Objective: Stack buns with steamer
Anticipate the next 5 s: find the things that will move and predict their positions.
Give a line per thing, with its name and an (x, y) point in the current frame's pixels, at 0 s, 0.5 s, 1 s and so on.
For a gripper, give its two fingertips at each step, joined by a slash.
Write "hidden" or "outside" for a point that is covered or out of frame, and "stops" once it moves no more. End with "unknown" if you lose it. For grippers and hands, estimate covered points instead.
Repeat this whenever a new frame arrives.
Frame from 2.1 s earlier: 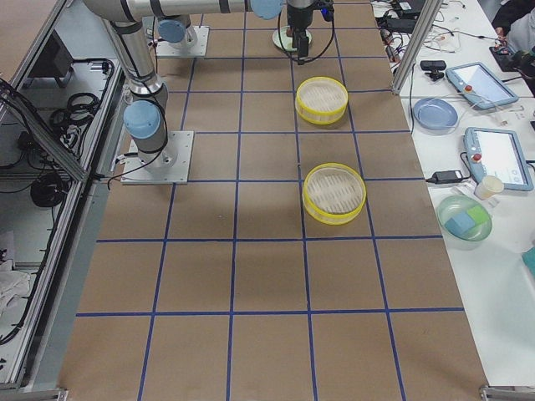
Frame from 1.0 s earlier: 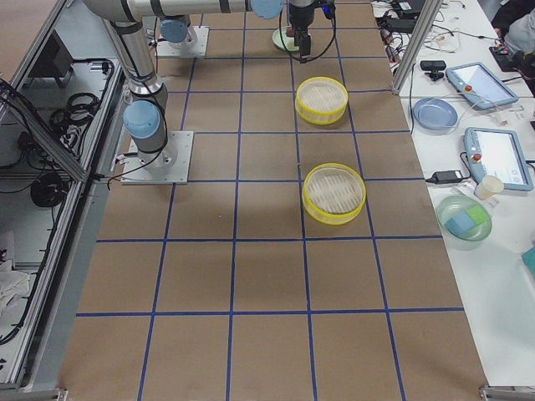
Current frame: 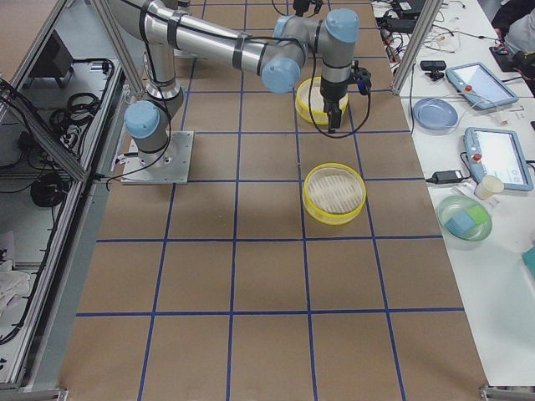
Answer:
yellow steamer tray: (334, 194) (334, 194) (334, 194) (334, 194) (334, 194) (333, 194) (333, 184) (335, 158) (336, 127) (333, 97) (330, 83)
white bun: hidden hidden (297, 39) (310, 40) (319, 53) (325, 68) (318, 81) (313, 84) hidden hidden hidden
right gripper: (332, 133)/(334, 126) (341, 177)/(344, 170) (347, 212)/(350, 205) (345, 221)/(348, 214) (344, 223)/(346, 217) (343, 223)/(345, 218) (343, 210)/(344, 206) (340, 184)/(342, 180) (337, 150)/(338, 146) (330, 119)/(332, 115) (323, 103)/(325, 99)
left gripper: (296, 28)/(298, 23) (293, 38)/(295, 32) (296, 40)/(298, 35) (309, 40)/(309, 35) (318, 53)/(318, 47) (323, 68)/(323, 62) (317, 81)/(316, 76) (316, 78)/(314, 72) (321, 58)/(320, 52) (318, 37)/(318, 32) (309, 27)/(309, 22)

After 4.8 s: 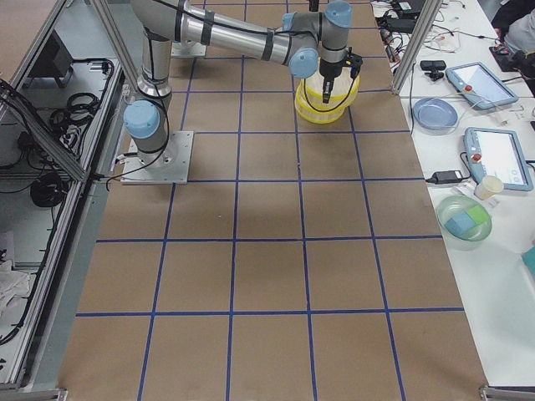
right gripper: (325, 104)/(327, 99) (321, 101)/(323, 98) (318, 99)/(319, 96) (317, 102)/(319, 98) (317, 104)/(319, 101) (317, 105)/(318, 101) (317, 105)/(318, 100) (317, 103)/(318, 97) (316, 99)/(317, 94) (315, 95)/(316, 90) (295, 75)/(296, 69)
left gripper: (313, 27)/(313, 22) (304, 28)/(305, 23) (295, 29)/(296, 24) (297, 31)/(298, 26) (299, 33)/(300, 28) (305, 33)/(306, 28) (315, 33)/(315, 28) (320, 37)/(320, 32) (321, 44)/(321, 39) (322, 52)/(322, 47) (320, 60)/(320, 55)

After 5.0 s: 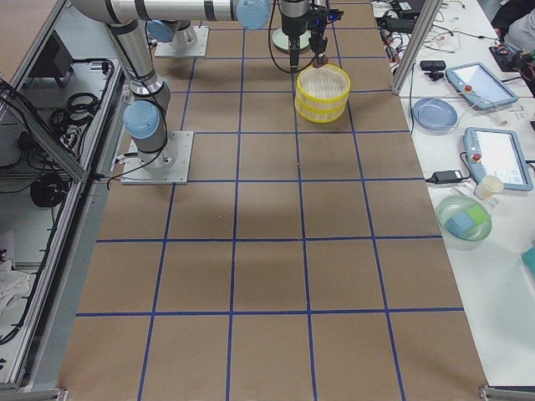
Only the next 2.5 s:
brown bun: (322, 60) (322, 69) (322, 76) stops

